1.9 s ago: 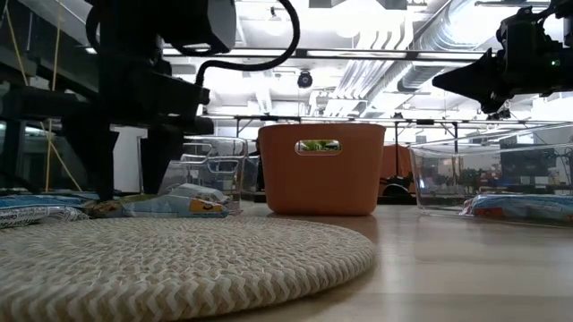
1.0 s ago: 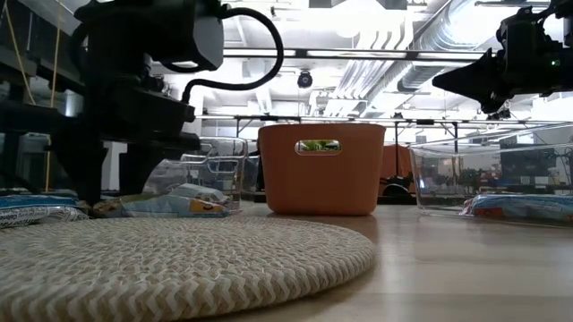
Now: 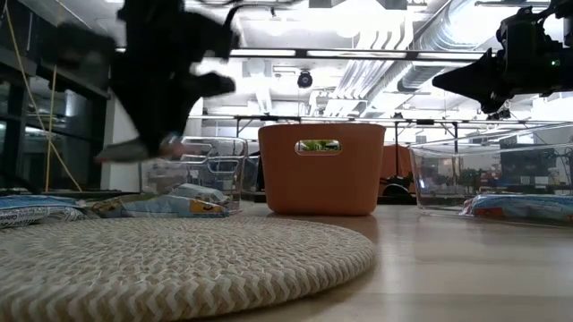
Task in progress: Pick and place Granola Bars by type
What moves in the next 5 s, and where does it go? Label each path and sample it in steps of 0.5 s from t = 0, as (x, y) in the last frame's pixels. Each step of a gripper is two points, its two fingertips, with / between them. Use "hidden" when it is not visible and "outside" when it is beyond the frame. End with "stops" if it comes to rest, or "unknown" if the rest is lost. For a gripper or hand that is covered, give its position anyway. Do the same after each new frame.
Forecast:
blue and red granola bar: (141, 150) hidden hidden (439, 31) (430, 91) (433, 121) (438, 129) (442, 137) (440, 139) (438, 145) (444, 178)
robot's left gripper: (170, 160)/(157, 161) outside outside (439, 15)/(446, 4) (424, 66)/(430, 58) (429, 107)/(436, 100) (430, 123)/(438, 117) (440, 124)/(447, 118) (447, 105)/(455, 99) (443, 113)/(454, 105) (443, 114)/(460, 100)

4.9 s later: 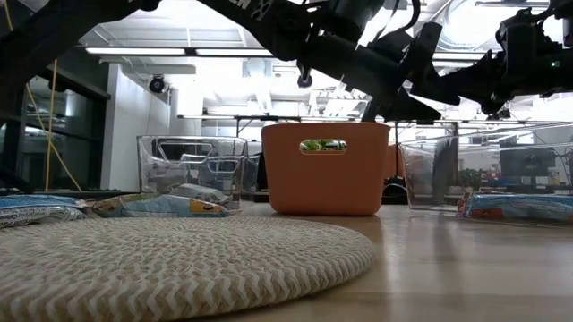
blue and red granola bar: (442, 172) (453, 201) stops
robot's left gripper: (441, 115)/(459, 101) (445, 100)/(462, 84) (416, 35)/(430, 13) (312, 19)/(323, 3) (232, 33)/(241, 23) (209, 115)/(219, 109) (171, 168)/(181, 161) (140, 191)/(142, 188) (126, 221)/(124, 222) (117, 231)/(112, 235) (114, 233)/(111, 235)

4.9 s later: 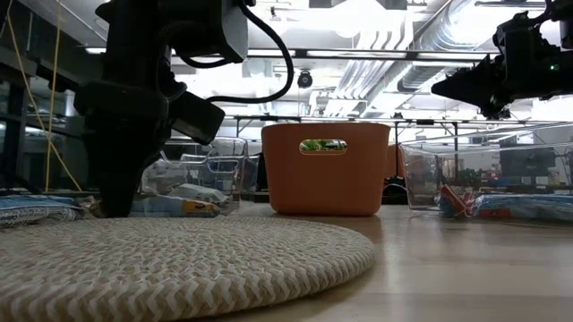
light blue and orange granola bar: (153, 207) (192, 188) (244, 140) (324, 11) hidden hidden hidden hidden hidden hidden hidden
robot's left gripper: (114, 233)/(111, 235) (138, 220)/(137, 221) (203, 180)/(203, 173) (340, 0)/outside outside outside (325, 27)/(334, 18) (329, 107)/(339, 102) (308, 154)/(319, 153) (315, 153)/(326, 151) (314, 73)/(323, 69)

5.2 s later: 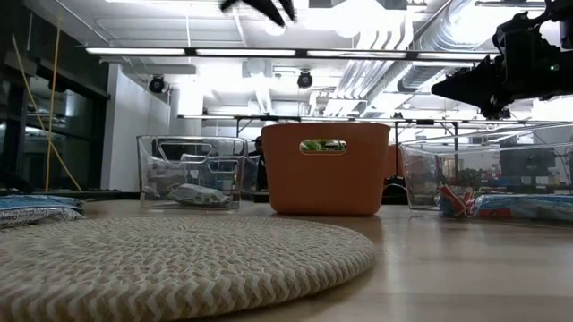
robot's left gripper: (287, 29)/(296, 23) outside (105, 46)/(122, 42) (39, 124)/(60, 121) (27, 160)/(58, 155) (15, 191)/(58, 187) (60, 192)/(96, 188) (48, 195)/(85, 192) (38, 218)/(77, 213) (25, 228)/(59, 224) (28, 228)/(49, 226)

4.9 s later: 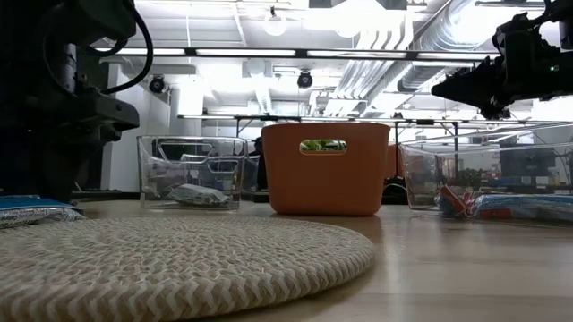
light blue and orange granola bar: hidden hidden (63, 131) hidden hidden hidden (334, 104) (324, 135) (323, 150) hidden hidden
robot's left gripper: (27, 228)/(49, 226) (53, 210)/(66, 208) (137, 117)/(144, 108) outside outside outside (342, 66)/(348, 59) (322, 131)/(329, 128) (322, 149)/(333, 144) (326, 148)/(345, 139) (336, 64)/(352, 53)

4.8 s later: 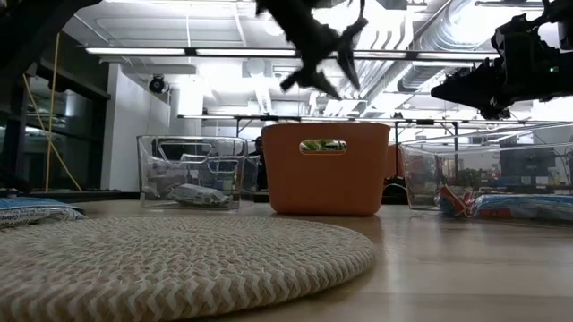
robot's left gripper: (342, 103)/(358, 92) (313, 18)/(328, 6) outside outside (44, 4)/outside outside outside outside outside outside outside

